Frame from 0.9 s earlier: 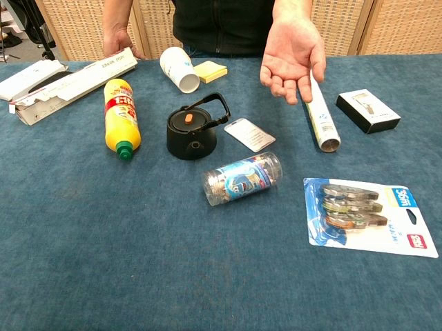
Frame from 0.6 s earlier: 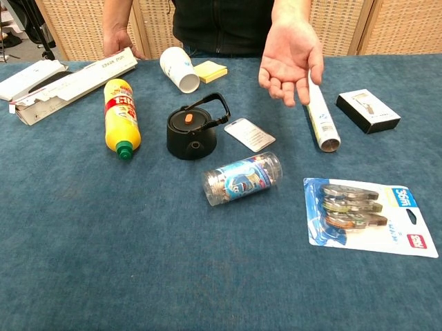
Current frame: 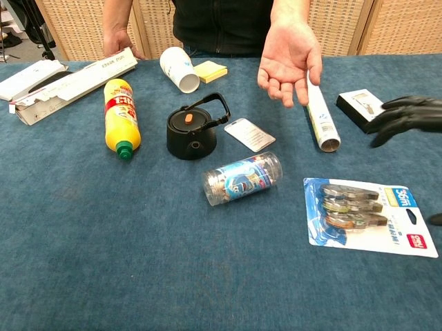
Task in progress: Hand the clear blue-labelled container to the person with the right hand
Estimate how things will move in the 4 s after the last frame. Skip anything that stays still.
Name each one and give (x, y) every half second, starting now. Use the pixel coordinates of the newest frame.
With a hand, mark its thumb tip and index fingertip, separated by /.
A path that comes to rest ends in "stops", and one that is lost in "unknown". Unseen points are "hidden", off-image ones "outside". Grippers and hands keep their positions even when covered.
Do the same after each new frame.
clear blue-labelled container: (243, 179) (243, 179) (243, 179) (244, 173) (248, 172) (251, 163) (284, 86) (317, 41) (300, 69)
five-fingered robot hand: (429, 220)/(372, 146) (325, 208)/(284, 154) (269, 206)/(239, 167) (266, 197)/(235, 157) (265, 187)/(239, 148) (267, 177)/(247, 142) (300, 104)/(285, 64) (323, 58)/(317, 12) (304, 85)/(298, 1)
human hand on the right: (315, 83)/(304, 104) (316, 84)/(305, 104) (315, 83)/(304, 103) (313, 83)/(302, 103) (310, 85)/(299, 104) (307, 85)/(296, 100) (306, 81)/(296, 100) (311, 81)/(301, 101) (318, 71)/(306, 94)

